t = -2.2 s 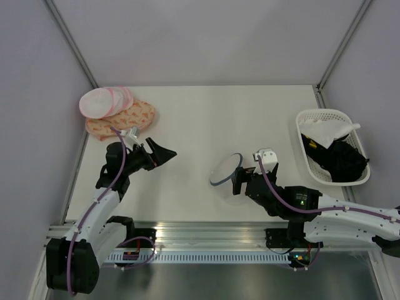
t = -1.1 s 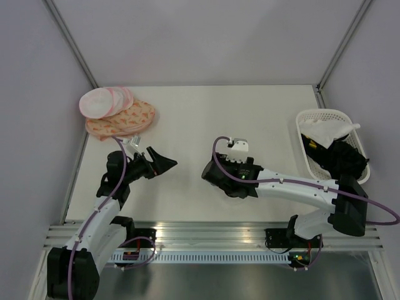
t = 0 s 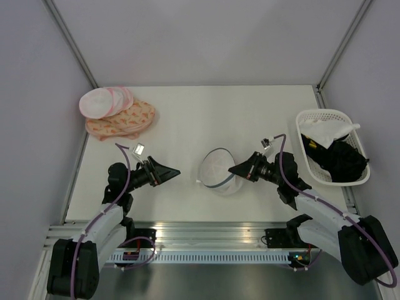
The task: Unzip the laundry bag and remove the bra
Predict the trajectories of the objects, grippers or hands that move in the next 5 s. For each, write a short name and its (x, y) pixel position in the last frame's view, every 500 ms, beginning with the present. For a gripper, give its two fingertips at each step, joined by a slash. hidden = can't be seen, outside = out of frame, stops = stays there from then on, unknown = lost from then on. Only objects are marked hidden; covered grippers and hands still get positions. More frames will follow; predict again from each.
white mesh laundry bag: (220, 172) (214, 174) (214, 175) (213, 171) (214, 170) (205, 169) (194, 169) (188, 168) (188, 168) (189, 171) (190, 174)
robot's left gripper: (174, 173)/(179, 171) (182, 173)/(184, 170) (190, 173)/(192, 169) (191, 176)/(195, 171) (199, 172)/(200, 168) (198, 168)/(198, 168) (183, 164)/(183, 164) (187, 159)/(187, 159) (185, 159)/(185, 159) (189, 165)/(189, 165) (189, 167)/(189, 167)
robot's right gripper: (229, 169)/(229, 169) (222, 167)/(222, 167) (221, 169)/(221, 169) (221, 165)/(221, 165) (221, 165)/(221, 165) (219, 163)/(220, 163) (226, 163)/(234, 161) (204, 192)/(212, 187) (194, 188)/(202, 183) (193, 187)/(197, 185) (199, 187)/(199, 187)

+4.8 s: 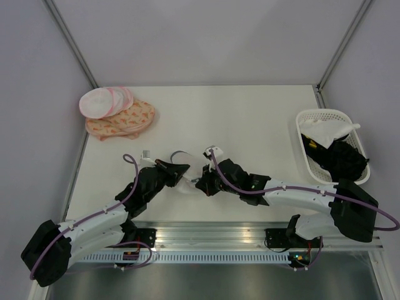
white mesh laundry bag: (189, 172) (191, 175) (196, 172) (207, 167) (206, 168) (203, 170) (202, 170) (201, 172) (204, 173) (210, 174) (211, 173)
robot's left gripper: (188, 165)/(188, 165) (190, 168)/(190, 168) (194, 167)/(194, 167) (209, 166)/(209, 166) (190, 154)/(202, 150) (178, 181)/(189, 174) (185, 191)/(195, 183) (194, 196)/(203, 185) (191, 183)/(199, 171) (198, 169)/(200, 167) (195, 165)/(195, 165)
robot's right gripper: (197, 185)/(197, 185) (204, 192)/(204, 192) (217, 184)/(217, 184) (230, 171)/(230, 171) (232, 170)/(232, 170) (214, 181)/(214, 181) (213, 183)/(213, 183) (210, 189)/(210, 189) (207, 195)/(207, 195) (210, 198)/(210, 198) (218, 192)/(218, 192)

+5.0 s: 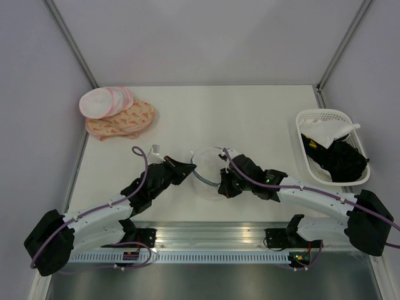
white mesh laundry bag: (211, 173) (212, 166) (211, 155) (214, 162) (212, 168) (208, 169) (209, 160) (211, 159) (213, 162) (212, 164) (210, 166)
robot's left gripper: (194, 165)/(194, 165) (196, 159)/(196, 159) (192, 142)/(202, 137) (192, 173)/(201, 167) (202, 167)/(204, 165) (200, 164)/(200, 164) (205, 146)/(208, 144) (196, 160)/(206, 155) (214, 163)/(216, 162) (205, 158)/(205, 158) (192, 163)/(202, 158)
robot's right gripper: (219, 191)/(219, 191) (235, 170)/(235, 170) (227, 170)/(227, 170) (206, 179)/(206, 179) (205, 186)/(205, 186) (224, 185)/(224, 185) (235, 174)/(235, 174) (217, 175)/(217, 175) (214, 182)/(214, 182) (224, 183)/(224, 183) (236, 183)/(236, 183)

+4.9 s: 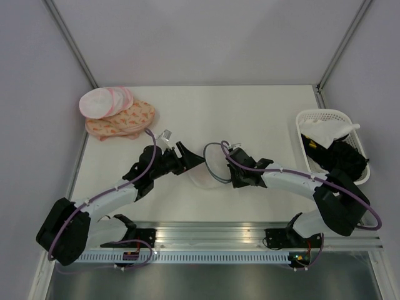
white mesh laundry bag: (210, 166) (211, 166) (212, 166) (214, 166) (212, 171) (216, 177) (219, 182) (220, 184) (222, 185) (224, 185) (229, 184)
pale pink bra: hidden hidden hidden hidden hidden (204, 172) (204, 177) (204, 180) (205, 181) (207, 180) (215, 178)
robot's left gripper: (195, 164)/(204, 159) (182, 177)/(194, 170) (199, 171)/(200, 170) (197, 168)/(197, 168) (195, 173)/(195, 173) (187, 174)/(187, 174) (185, 182)/(185, 182) (187, 183)/(187, 183) (189, 183)/(189, 183) (189, 184)/(190, 184) (181, 183)/(190, 177)
robot's right gripper: (235, 182)/(235, 182) (238, 181)/(238, 181) (236, 182)/(236, 182) (229, 170)/(247, 166) (204, 175)/(224, 166) (238, 172)/(260, 170) (214, 177)/(233, 172) (205, 176)/(217, 172) (209, 173)/(210, 173) (210, 174)/(210, 174) (217, 170)/(217, 170)

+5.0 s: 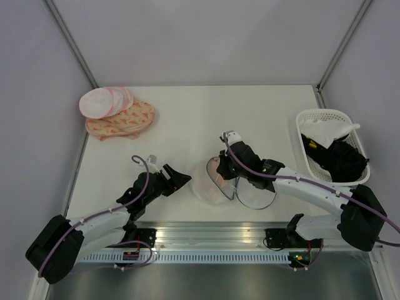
white mesh laundry bag: (230, 184) (237, 173) (230, 177) (222, 181) (221, 182) (222, 182) (223, 181) (221, 182) (219, 182) stops
pale pink bra: (216, 178) (230, 164) (222, 168) (215, 172) (236, 160) (282, 137) (329, 114) (329, 119) (324, 125) (319, 129) (319, 129)
robot's left gripper: (181, 183)/(190, 176) (180, 177)/(190, 170) (189, 154)/(201, 152) (193, 166)/(203, 166) (197, 170)/(197, 170) (195, 172)/(195, 172) (194, 172)/(194, 172) (194, 172)/(194, 172) (192, 175)/(192, 175) (185, 177)/(185, 177) (184, 177)/(184, 177)
robot's right gripper: (218, 170)/(218, 170) (236, 156)/(236, 156) (214, 170)/(214, 170) (213, 168)/(213, 168) (235, 146)/(235, 146) (282, 119)/(282, 119) (353, 107)/(353, 107) (328, 146)/(328, 146) (323, 125)/(331, 138) (260, 146)/(273, 151) (249, 177)/(261, 180)

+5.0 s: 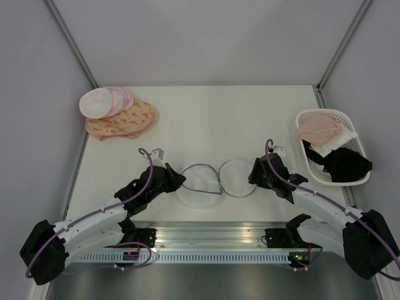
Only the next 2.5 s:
white mesh laundry bag: (216, 183) (217, 180) (228, 159) (208, 150) (187, 151) (181, 152)
robot's left gripper: (184, 177)/(184, 177) (185, 177)/(185, 177) (175, 172)/(190, 169) (168, 175)/(182, 170) (161, 176)/(175, 171) (157, 178)/(171, 171)
robot's right gripper: (249, 177)/(261, 180) (251, 178)/(251, 178) (266, 150)/(266, 150) (227, 147)/(227, 147) (202, 147)/(202, 147) (182, 173)/(187, 164)

